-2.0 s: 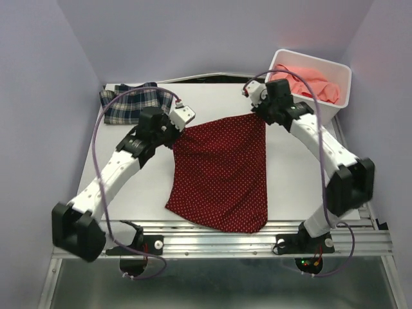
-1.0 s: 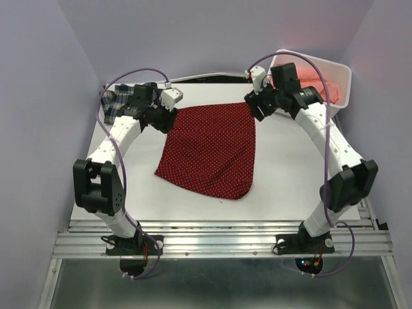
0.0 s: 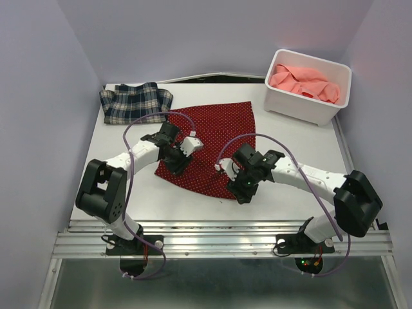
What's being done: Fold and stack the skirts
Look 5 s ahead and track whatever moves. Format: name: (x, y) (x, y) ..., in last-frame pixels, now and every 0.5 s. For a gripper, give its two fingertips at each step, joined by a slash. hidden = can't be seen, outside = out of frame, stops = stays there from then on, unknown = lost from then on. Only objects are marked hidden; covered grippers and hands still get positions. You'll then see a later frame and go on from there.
red polka-dot skirt: (210, 150) (210, 150) (210, 150) (210, 148) (212, 153) (212, 153) (213, 157) (216, 164) stops
robot's left gripper: (177, 167)/(182, 174) (175, 169)/(180, 174) (172, 166)/(178, 171) (172, 166)/(178, 170) (173, 166)/(180, 172) (167, 157)/(173, 163) (166, 183)/(169, 189) (175, 168)/(178, 178) (177, 110)/(184, 118) (173, 112)/(181, 118) (173, 119)/(179, 124)
robot's right gripper: (239, 203)/(243, 193) (236, 199)/(241, 190) (242, 196)/(242, 196) (247, 193)/(247, 193) (257, 210)/(257, 189) (235, 185)/(240, 174) (245, 191)/(247, 180) (247, 177)/(248, 164) (243, 101)/(248, 92) (242, 115)/(245, 106) (242, 113)/(243, 110)

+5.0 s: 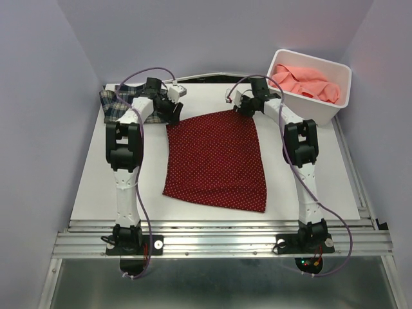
red polka-dot skirt: (216, 162) (216, 160) (216, 158) (213, 163) (215, 170) (217, 173) (217, 173) (217, 173) (217, 178) stops
robot's left gripper: (173, 118)/(180, 123) (176, 125)/(176, 125) (173, 120)/(173, 120) (169, 130)/(169, 130) (171, 171)/(171, 171) (173, 176)/(175, 181) (170, 178)/(171, 182) (170, 175)/(170, 175) (167, 189)/(167, 189) (164, 185)/(167, 198) (169, 176)/(172, 182)
robot's right gripper: (243, 113)/(243, 110) (243, 112)/(243, 112) (247, 102)/(247, 102) (254, 113)/(254, 113) (256, 155)/(256, 155) (255, 161)/(255, 161) (255, 165)/(255, 165) (259, 161)/(259, 161) (261, 183)/(261, 183) (258, 192)/(261, 175) (240, 160)/(244, 151)

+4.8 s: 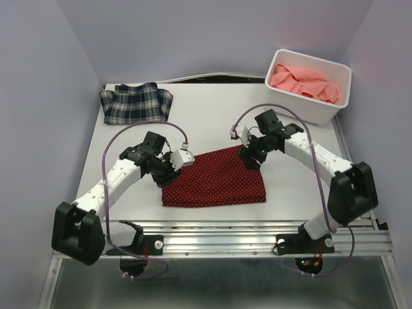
red polka-dot skirt: (216, 180) (216, 180) (209, 165) (202, 161) (200, 161) (200, 161) (209, 155) (212, 152) (212, 150) stops
robot's left gripper: (168, 175)/(171, 183) (170, 180)/(172, 183) (177, 178)/(179, 184) (162, 142)/(169, 148) (149, 159)/(154, 164) (150, 167)/(154, 172) (169, 174)/(171, 178) (169, 167)/(172, 171) (165, 177)/(167, 181) (181, 184)/(183, 189) (166, 163)/(173, 183)
robot's right gripper: (245, 167)/(249, 155) (245, 166)/(249, 157) (232, 142)/(237, 133) (202, 132)/(209, 120) (225, 150)/(233, 143) (228, 162)/(240, 163) (248, 142)/(248, 142) (244, 136)/(254, 138) (241, 144)/(246, 145) (237, 135)/(245, 136) (230, 132)/(244, 129)

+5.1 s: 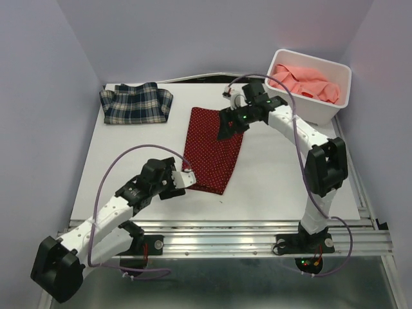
red polka-dot skirt: (212, 149) (212, 149) (211, 149) (210, 154) (210, 159) (212, 166) (209, 166) (207, 161) (207, 159) (208, 158) (209, 155)
robot's left gripper: (166, 164)/(172, 184) (185, 166)/(187, 186) (195, 166)/(196, 185) (198, 182)/(197, 183) (197, 199)/(197, 201) (205, 198)/(205, 199) (207, 166)/(207, 167) (204, 141)/(204, 142) (205, 140)/(205, 141) (206, 140)/(206, 141) (208, 136)/(208, 137)
robot's right gripper: (218, 139)/(229, 134) (210, 165)/(218, 162) (210, 166)/(217, 163) (209, 164)/(218, 160) (219, 116)/(230, 110) (214, 138)/(219, 133) (213, 148)/(215, 144) (212, 150)/(215, 146) (208, 143)/(216, 134) (220, 123)/(229, 120) (216, 130)/(218, 130)

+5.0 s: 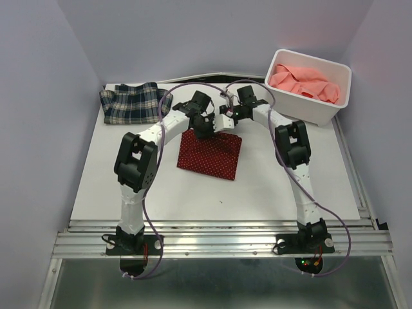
red polka-dot skirt: (209, 154) (210, 153) (210, 152) (210, 152) (210, 152) (210, 152) (209, 152) (208, 152) (205, 150) (204, 148) (194, 120)
robot's left gripper: (208, 135)/(208, 136) (207, 129)/(208, 137) (173, 88)/(188, 101) (168, 142)/(181, 139) (159, 148)/(172, 143) (157, 147)/(171, 143) (157, 153)/(171, 148) (171, 156)/(181, 151) (183, 153)/(193, 149) (188, 147)/(192, 145) (184, 115)/(185, 115)
robot's right gripper: (215, 131)/(217, 130) (212, 134)/(216, 133) (226, 104)/(238, 99) (201, 125)/(208, 119) (187, 137)/(193, 133) (181, 141)/(187, 137) (182, 143)/(183, 142) (180, 143)/(180, 143) (178, 138)/(178, 138) (181, 131)/(182, 131) (207, 104)/(225, 102)

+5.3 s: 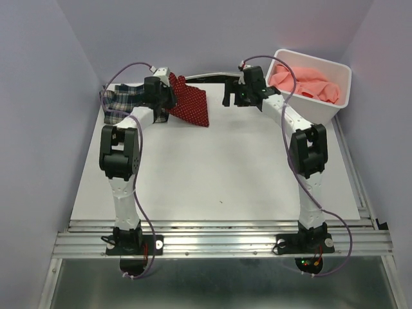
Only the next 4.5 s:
red polka-dot skirt: (187, 102) (168, 95) (155, 93) (142, 92) (135, 91) (132, 93) (131, 95) stops
dark plaid skirt: (136, 104) (136, 104) (133, 105) (127, 106) stops
robot's left gripper: (175, 98)/(176, 98) (154, 88)/(155, 88) (143, 90)/(144, 90) (128, 88)/(129, 88) (123, 88)/(124, 87) (117, 92)/(118, 91) (105, 102)/(116, 99) (80, 91)/(101, 88) (119, 96)/(140, 100) (173, 139)/(190, 148)
robot's right gripper: (223, 103)/(241, 103) (217, 112)/(235, 111) (217, 113)/(234, 111) (217, 113)/(234, 112) (217, 117)/(234, 115) (217, 118)/(234, 116) (218, 119)/(236, 117) (225, 108)/(244, 106) (249, 122)/(268, 121) (251, 159)/(268, 157)

